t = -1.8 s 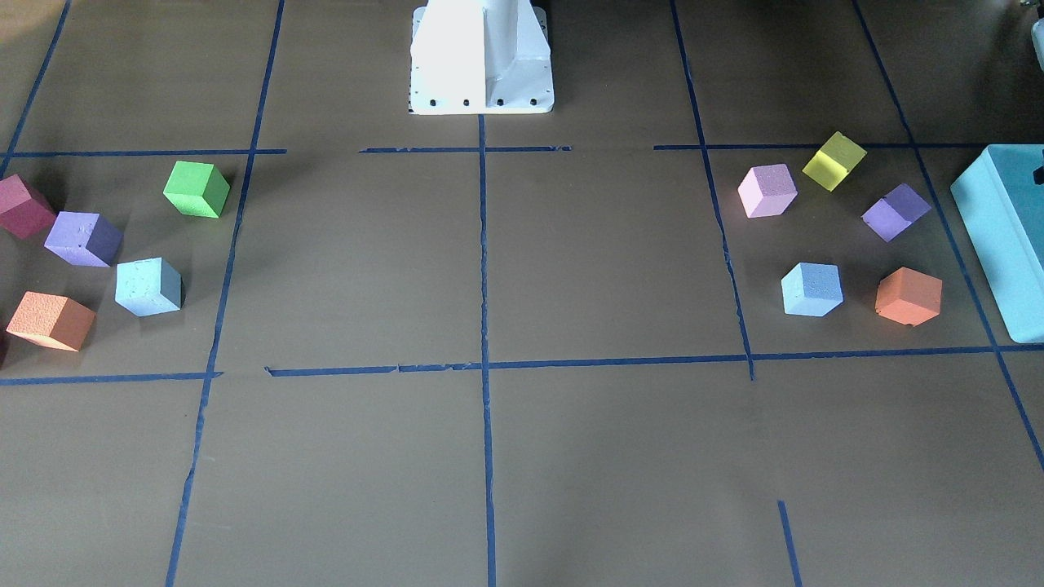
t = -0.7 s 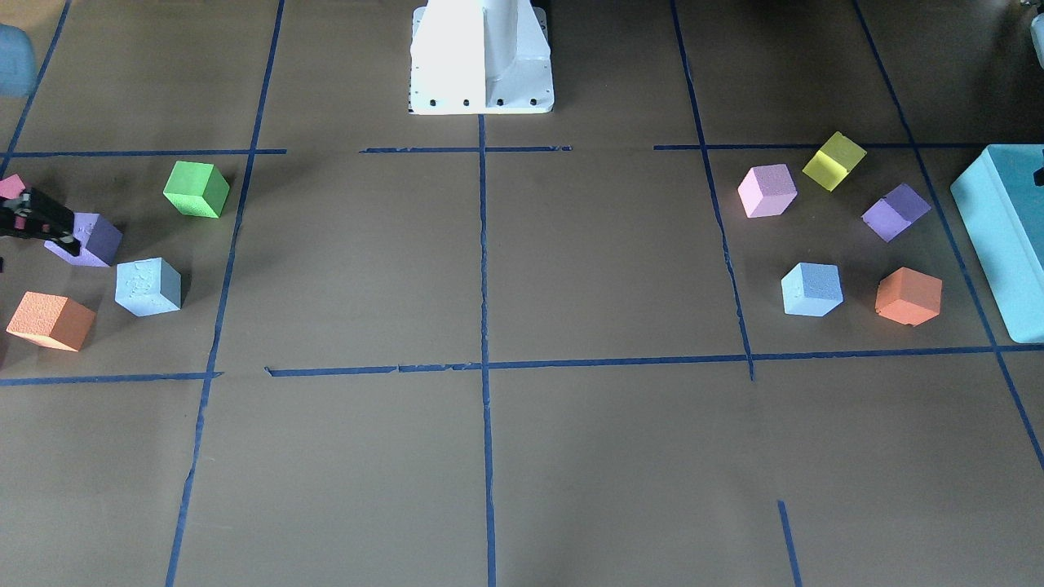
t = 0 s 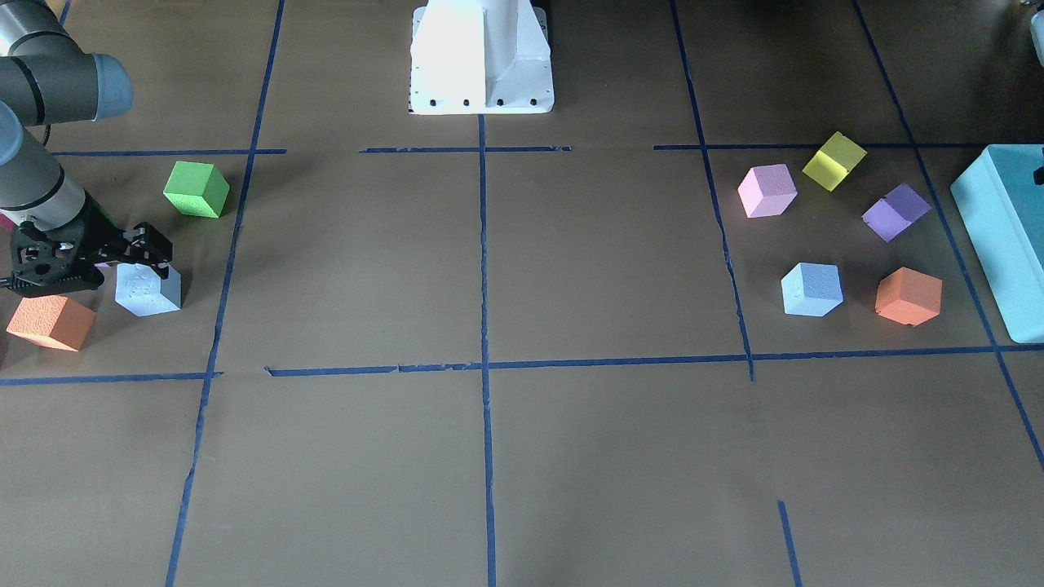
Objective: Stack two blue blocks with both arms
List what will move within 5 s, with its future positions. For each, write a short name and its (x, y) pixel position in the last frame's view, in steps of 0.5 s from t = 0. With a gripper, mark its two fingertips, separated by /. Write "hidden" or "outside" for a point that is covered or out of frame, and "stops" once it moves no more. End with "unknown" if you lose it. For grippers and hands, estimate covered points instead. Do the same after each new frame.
light blue block: (148, 287) (208, 292) (268, 297) (328, 301) (408, 299) (470, 297) (485, 297) stops
robot's left gripper: outside outside outside outside outside outside outside outside outside/(1021, 224) (951, 258)/(890, 242) (888, 284)/(830, 272)
robot's right gripper: (165, 274)/(101, 283) (180, 279)/(120, 288) (196, 290)/(157, 296) (342, 299)/(302, 302) (469, 303)/(431, 303) (489, 298)/(452, 298) (521, 296)/(465, 294) (499, 323)/(437, 321) (292, 368)/(221, 379) outside outside

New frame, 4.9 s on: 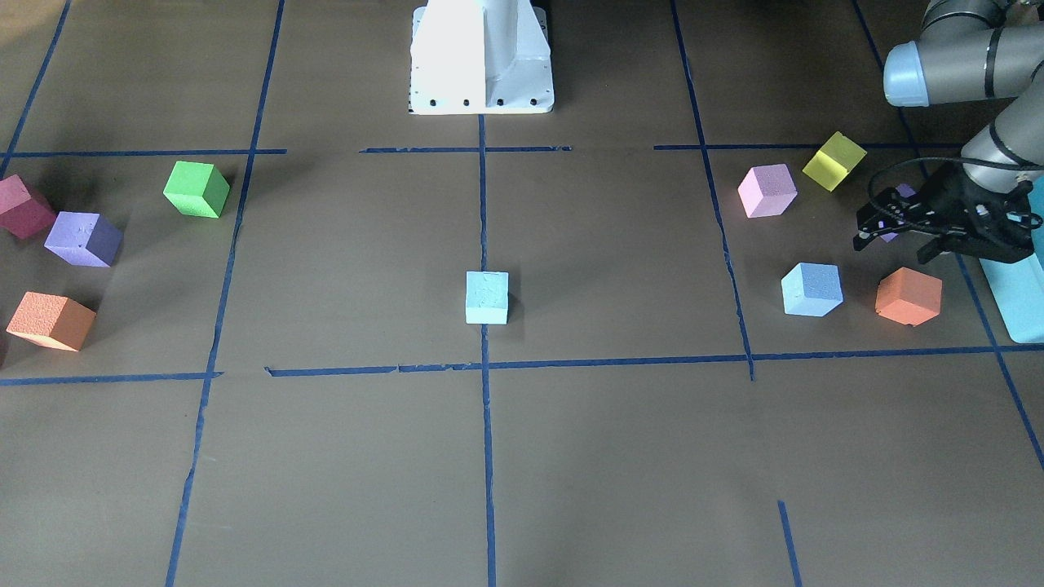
light blue block: (811, 289) (809, 289) (808, 289) (757, 290) (657, 292) (573, 291) (529, 284) (488, 277) stops
robot's left gripper: (903, 276)/(843, 263) (848, 297)/(793, 287) (830, 301)/(778, 292) (798, 303)/(764, 297) (659, 302)/(623, 296) (505, 294)/(468, 290) (494, 287)/(458, 284) (502, 284)/(466, 282) (507, 284)/(456, 280) (565, 277)/(501, 269) (847, 311)/(777, 292)

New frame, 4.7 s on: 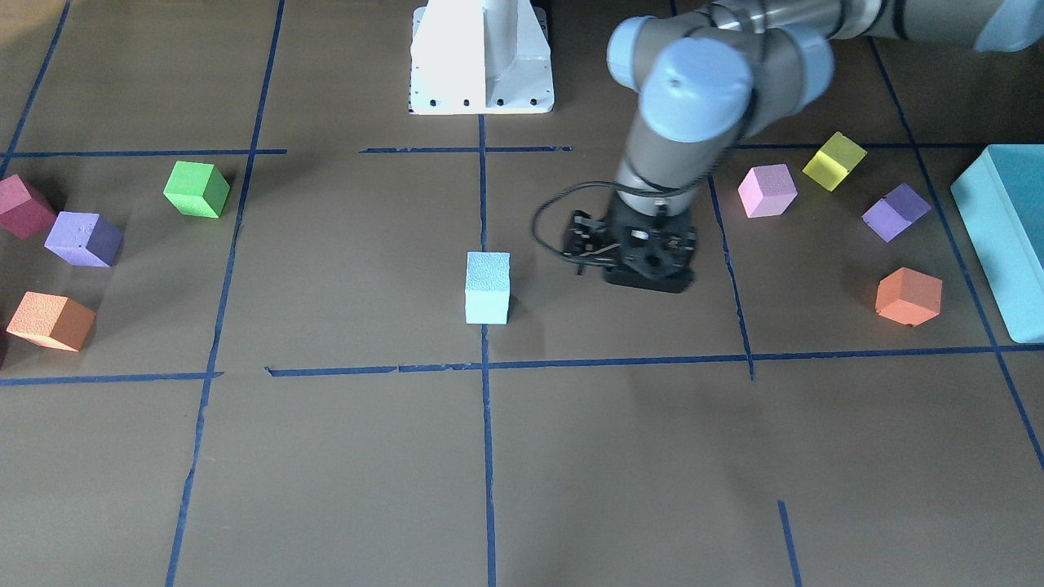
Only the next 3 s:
robot's left gripper: (669, 288)/(602, 276) (971, 304)/(900, 284) outside/(1033, 221) outside stops

